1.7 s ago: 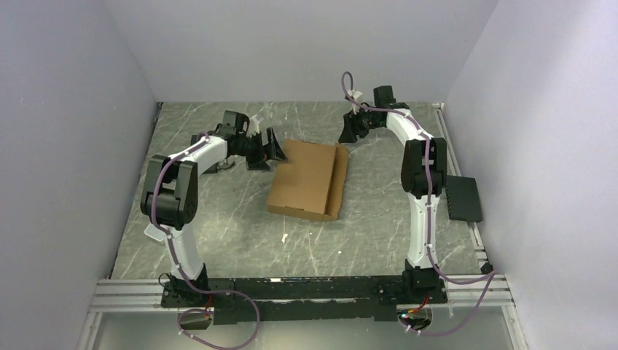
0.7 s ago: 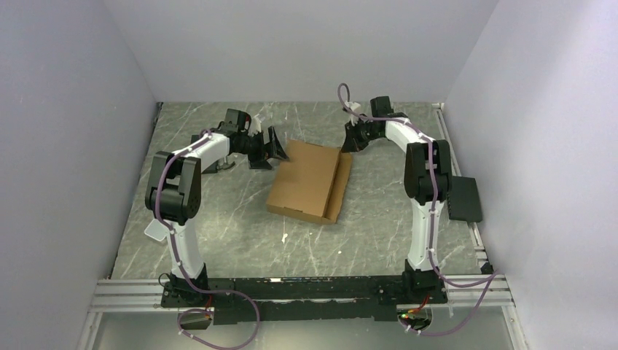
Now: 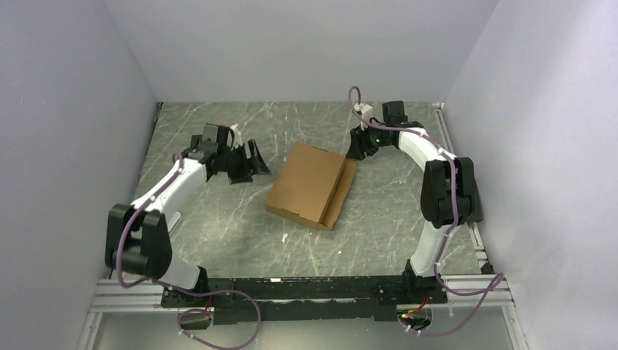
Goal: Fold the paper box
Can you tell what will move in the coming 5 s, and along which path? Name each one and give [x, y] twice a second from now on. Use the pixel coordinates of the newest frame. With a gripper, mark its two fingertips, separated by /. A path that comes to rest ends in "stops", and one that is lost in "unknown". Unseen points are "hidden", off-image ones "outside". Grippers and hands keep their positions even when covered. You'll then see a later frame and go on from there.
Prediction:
robot's left gripper: [253, 180]/[270, 173] [257, 218]/[260, 216] [267, 221]/[270, 219] [267, 208]/[269, 207] [265, 188]/[267, 186] [270, 165]/[273, 164] [274, 152]/[276, 150] [239, 141]/[245, 138] [222, 164]/[244, 156] [257, 191]/[268, 182] [277, 197]/[290, 185]
robot's right gripper: [347, 157]/[354, 151] [335, 137]/[337, 136] [334, 149]/[334, 148] [339, 157]/[340, 156] [347, 166]/[347, 165] [349, 182]/[350, 181] [343, 189]/[345, 187] [350, 184]/[352, 179] [353, 184]/[356, 176] stops

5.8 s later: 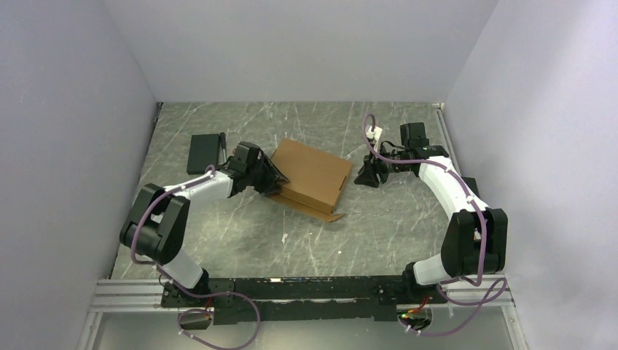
robot's left gripper: [280, 187]/[287, 180] [274, 173]/[281, 166] [263, 179]/[275, 175] [252, 176]/[271, 175] [290, 194]/[306, 206] [307, 205]/[318, 223] [316, 203]/[324, 216] [320, 205]/[324, 211] stops
robot's right gripper: [355, 181]/[358, 173] [355, 181]/[358, 173] [354, 181]/[358, 173] [354, 182]/[358, 173] [354, 182]/[358, 174] [354, 182]/[358, 174] [354, 182]/[358, 174] [354, 182]/[358, 174] [351, 181]/[357, 172] [344, 166]/[355, 165] [341, 165]/[351, 167]

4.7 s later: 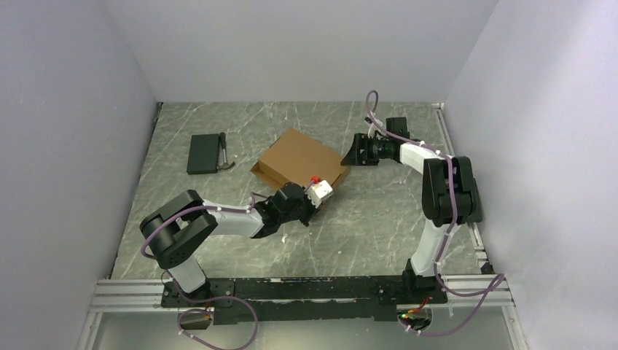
robot's left gripper: [321, 208]/[321, 208] [319, 209]/[319, 209] [314, 210]/[314, 210] [312, 208]/[312, 208] [311, 209]/[311, 209] [312, 208]/[312, 208] [316, 203]/[316, 203] [315, 203]/[319, 205] [289, 191]/[297, 193] [255, 201]/[255, 201] [254, 186]/[254, 186]

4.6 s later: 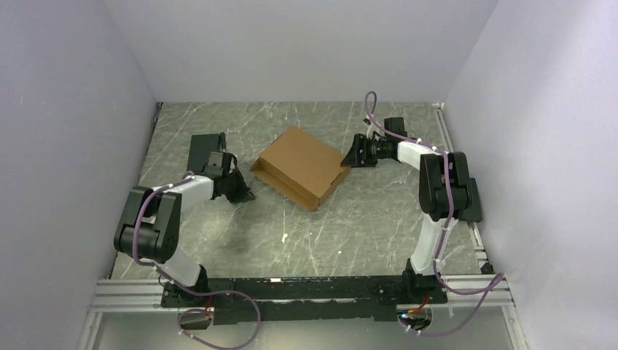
brown cardboard box: [301, 167] [301, 167] [302, 166] [304, 162] [306, 157] [306, 156] [306, 156] [307, 155] [308, 154] [311, 152] [313, 151]
robot's left gripper: [253, 197]/[253, 197] [254, 183]/[254, 183] [258, 174]/[258, 174] [264, 164]/[264, 164] [272, 157]/[274, 155] [257, 167]/[267, 159] [267, 188]/[278, 176] [285, 188]/[296, 177] [292, 188]/[305, 175] [305, 180]/[307, 178] [299, 181]/[311, 174]

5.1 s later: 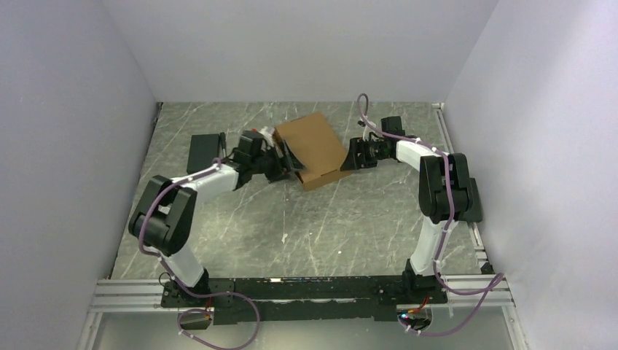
robot's left gripper: [289, 175]/[304, 167] [262, 152]/[275, 139] [270, 140]/[280, 129] [281, 129]/[281, 129] [272, 145]/[282, 137] [278, 156]/[291, 146] [294, 151]/[295, 150] [291, 159]/[298, 153] [283, 160]/[295, 150] [285, 165]/[295, 154] [292, 165]/[302, 155]
robot's right gripper: [341, 169]/[352, 167] [341, 170]/[352, 168] [341, 170]/[352, 169] [341, 172]/[351, 170] [342, 171]/[353, 169] [342, 171]/[353, 169] [342, 171]/[353, 169] [346, 149]/[358, 146] [343, 158]/[349, 159] [350, 158]/[352, 159] [349, 159]/[357, 162]

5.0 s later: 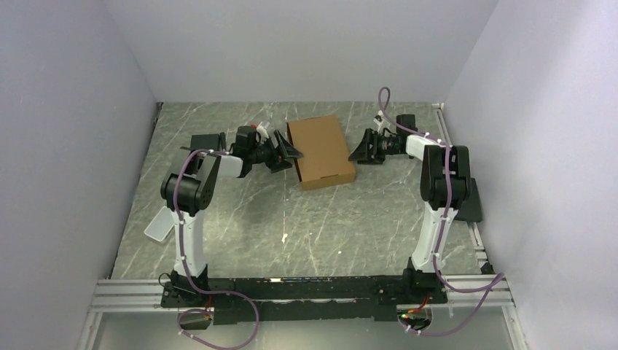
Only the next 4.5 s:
robot's left gripper: [292, 165]/[302, 155] [297, 161]/[303, 157] [295, 160]/[298, 157] [288, 163]/[290, 161] [290, 169]/[292, 166] [291, 167]/[294, 163] [292, 166]/[295, 161] [302, 159]/[304, 156] stops
robot's right gripper: [349, 158]/[358, 162] [338, 151]/[346, 152] [332, 145]/[342, 141] [311, 141]/[322, 131] [320, 132]/[332, 122] [346, 143]/[358, 144] [348, 139]/[359, 142] [346, 148]/[355, 152] [344, 148]/[351, 149] [341, 148]/[347, 149]

